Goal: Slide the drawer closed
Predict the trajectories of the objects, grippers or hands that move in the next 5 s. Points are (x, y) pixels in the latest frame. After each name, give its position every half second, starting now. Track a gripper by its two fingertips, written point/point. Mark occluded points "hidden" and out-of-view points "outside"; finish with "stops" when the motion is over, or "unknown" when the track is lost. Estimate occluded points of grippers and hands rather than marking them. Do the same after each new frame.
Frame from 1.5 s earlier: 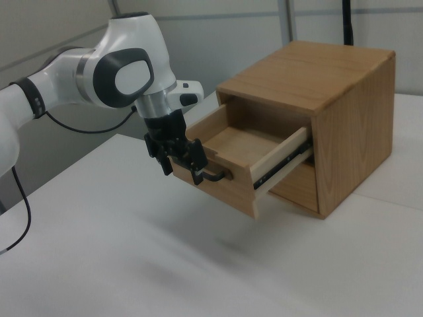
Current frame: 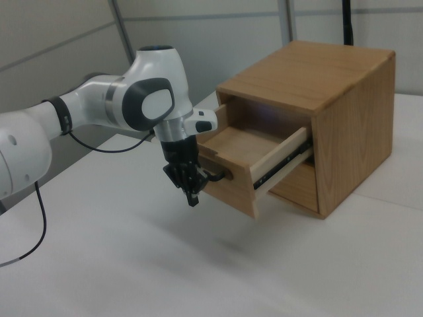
wooden drawer with black handle: (241, 156) (250, 149) (259, 142) (268, 135) (269, 135) (272, 133) (275, 131) (276, 129) (278, 128) stops
gripper: (195, 204)/(195, 204) (209, 199)/(209, 199) (231, 175)/(231, 174) (246, 157)/(246, 157) (250, 158)/(250, 158) (256, 139)/(255, 139) (259, 144)/(259, 144) (266, 135)/(266, 135) (269, 139)/(269, 139) (251, 181)/(251, 180) (220, 189)/(211, 188)

